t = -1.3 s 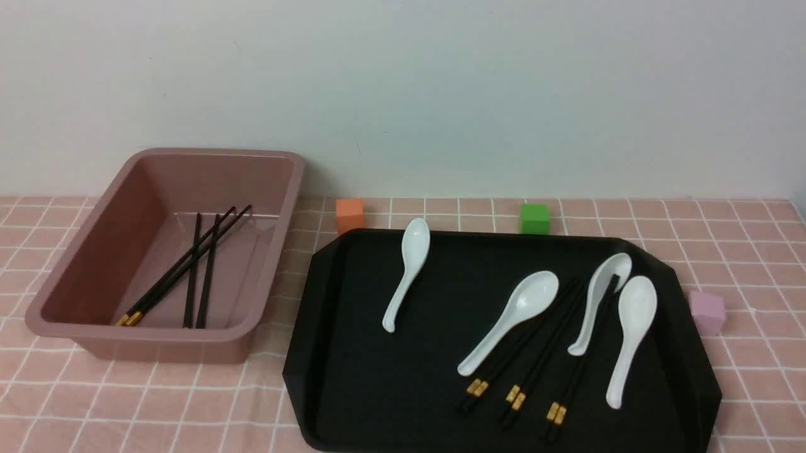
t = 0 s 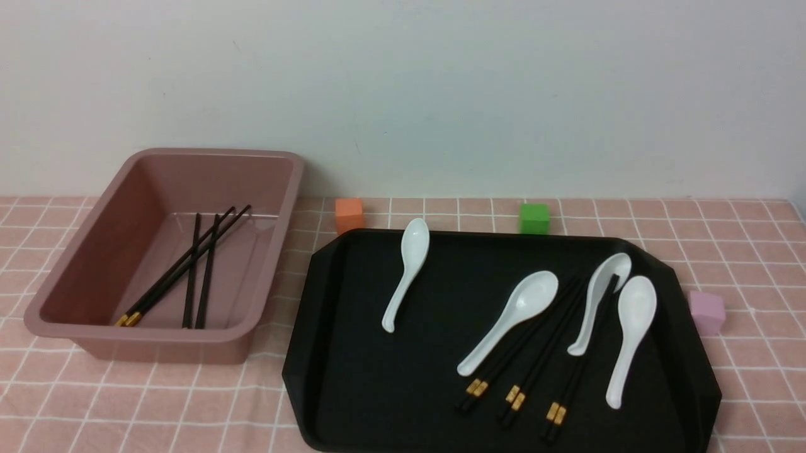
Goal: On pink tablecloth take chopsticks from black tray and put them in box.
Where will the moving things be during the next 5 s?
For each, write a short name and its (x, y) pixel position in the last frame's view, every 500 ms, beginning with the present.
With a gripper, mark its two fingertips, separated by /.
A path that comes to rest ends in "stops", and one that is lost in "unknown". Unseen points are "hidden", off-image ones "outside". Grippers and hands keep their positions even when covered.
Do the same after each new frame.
black gold-banded chopstick pair: (581, 359) (581, 359) (581, 359) (581, 359) (581, 359) (580, 359) (582, 366) (620, 330) (364, 196) (206, 185) (176, 251)
black gold-banded chopstick pair: (519, 346) (519, 346) (519, 346) (519, 346) (519, 346) (519, 348) (517, 357) stops
black gold-banded chopstick pair: (544, 352) (544, 352) (544, 352) (544, 352) (544, 352) (545, 354) (535, 360) (529, 364) stops
white soup spoon: (511, 320) (511, 320) (511, 320) (511, 320) (511, 320) (511, 320) (487, 315) (471, 312) stops
white soup spoon: (600, 301) (600, 301) (600, 301) (600, 301) (600, 301) (600, 301) (544, 291) (506, 284) stops
robot's right gripper: outside outside (752, 431)/(754, 431) (576, 412)/(589, 412) (543, 391)/(588, 398) (545, 389)/(579, 393) (567, 402)/(582, 402) (625, 373)/(643, 373) (391, 226)/(408, 222) (202, 243)/(216, 236) (210, 231)/(249, 215)

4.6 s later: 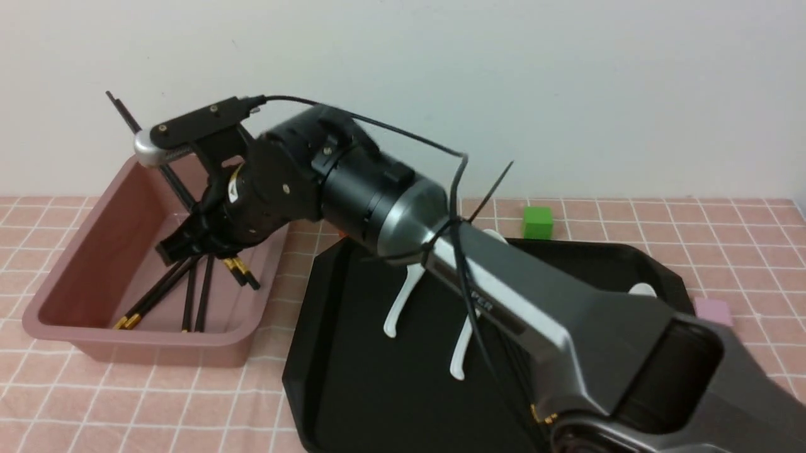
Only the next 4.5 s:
black gold-banded chopstick pair: (183, 190) (174, 267) stops
robot's right gripper: (206, 240)/(220, 233) (211, 223)/(256, 206) (293, 53)/(301, 51) (550, 257)/(550, 257) (773, 364)/(774, 364) outside outside stops

